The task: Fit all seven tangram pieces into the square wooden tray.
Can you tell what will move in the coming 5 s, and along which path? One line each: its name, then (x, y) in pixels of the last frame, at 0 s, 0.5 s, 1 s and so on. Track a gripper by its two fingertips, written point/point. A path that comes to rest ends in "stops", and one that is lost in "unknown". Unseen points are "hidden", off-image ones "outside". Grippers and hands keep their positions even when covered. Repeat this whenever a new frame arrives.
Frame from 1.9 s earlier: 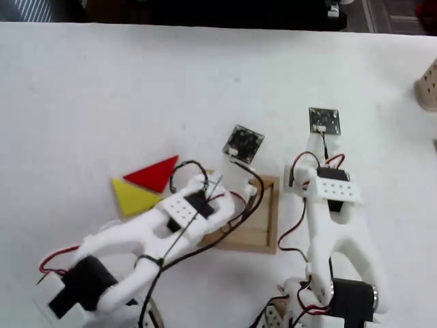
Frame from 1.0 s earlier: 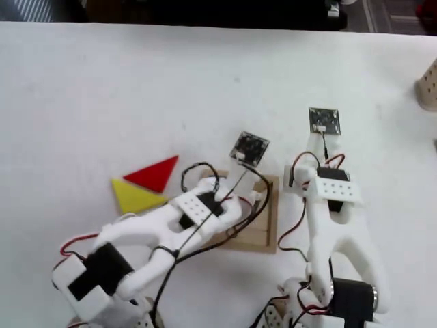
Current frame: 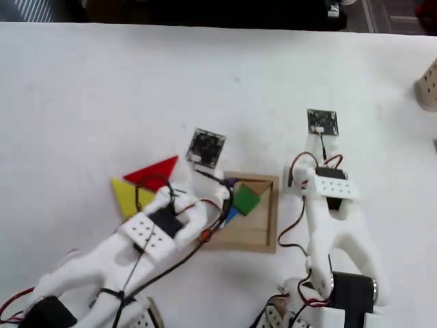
left gripper: (199, 196)/(206, 200) (231, 213)/(236, 217) (234, 214)/(240, 218) (228, 206)/(234, 210) (219, 220)/(224, 224) (212, 222)/(218, 226) (207, 215)/(213, 219) (217, 221)/(222, 225) (216, 216)/(221, 220) (189, 203)/(200, 205) (137, 182)/(159, 178)

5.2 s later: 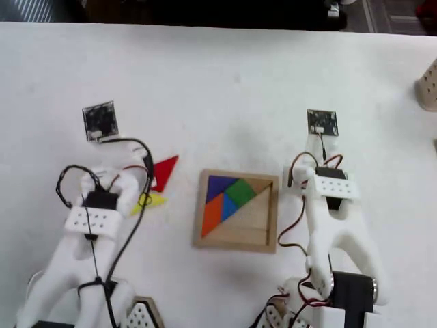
yellow triangle: (135, 198) (135, 198) (135, 198) (135, 198) (135, 198) (137, 195) (136, 195) (137, 201) (138, 206) (139, 210) (139, 210)
red triangle: (154, 175) (154, 175) (154, 175) (154, 175) (154, 175) (156, 174) (168, 163) stops
left gripper: (116, 174)/(142, 167) (106, 176)/(138, 165) (97, 174)/(130, 160) (102, 178)/(131, 165) (113, 193)/(135, 182) (117, 191)/(141, 178) (117, 189)/(171, 159) (118, 194)/(162, 172) (119, 200)/(152, 185) (119, 205)/(146, 196) (119, 210)/(156, 201)

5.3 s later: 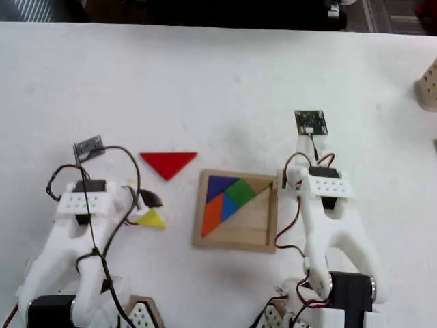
yellow triangle: (139, 210) (139, 210) (139, 210) (139, 210) (140, 209) (142, 204) (144, 200) (155, 199) (167, 202) stops
red triangle: (168, 163) (168, 163) (168, 163) (168, 163) (168, 163) (168, 163) (168, 163) (173, 159) (177, 157) stops
left gripper: (119, 214)/(163, 204) (119, 214)/(163, 204) (118, 215)/(161, 203) (118, 217)/(160, 203) (120, 217)/(160, 209) (124, 207)/(149, 201) (126, 200)/(144, 194) (137, 199)/(154, 194) (149, 200)/(166, 198) (163, 198)/(182, 199) (158, 195)/(180, 198)

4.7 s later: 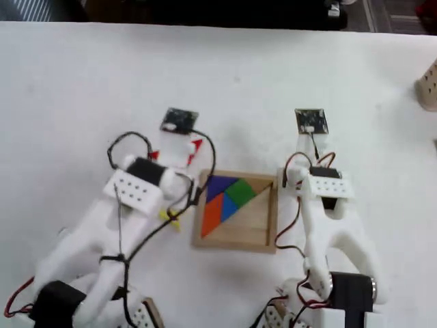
yellow triangle: (168, 202) (168, 202) (168, 202) (168, 202) (168, 202) (167, 201) (168, 201) (171, 201) (174, 202) (178, 203) (182, 204)
left gripper: (171, 195)/(190, 200) (150, 195)/(173, 197) (145, 202)/(182, 206) (148, 208)/(183, 215) (149, 208)/(183, 217) (148, 201)/(182, 209) (149, 199)/(183, 207) (152, 201)/(185, 207) (155, 200)/(182, 203) (160, 200)/(181, 203) (164, 201)/(185, 208)

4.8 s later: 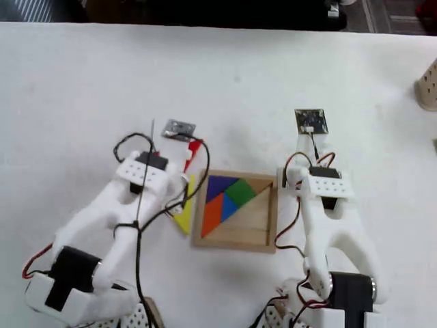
yellow triangle: (182, 204) (182, 204) (178, 201) (173, 197) (173, 195) (173, 194) (172, 196) (168, 192) stops
left gripper: (164, 201)/(182, 205) (164, 201)/(188, 212) (160, 199)/(188, 211) (156, 196)/(185, 206) (156, 191)/(185, 202) (156, 187)/(186, 197) (155, 189)/(183, 200) (152, 182)/(171, 191) (153, 184)/(169, 192) (151, 181)/(186, 204) (147, 183)/(182, 204)

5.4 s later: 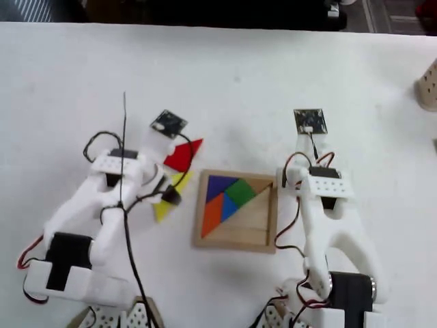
left gripper: (145, 184)/(179, 204) (145, 184)/(180, 203) (148, 183)/(182, 200) (152, 182)/(183, 196) (150, 180)/(180, 193) (145, 180)/(178, 192) (143, 181)/(177, 195) stops

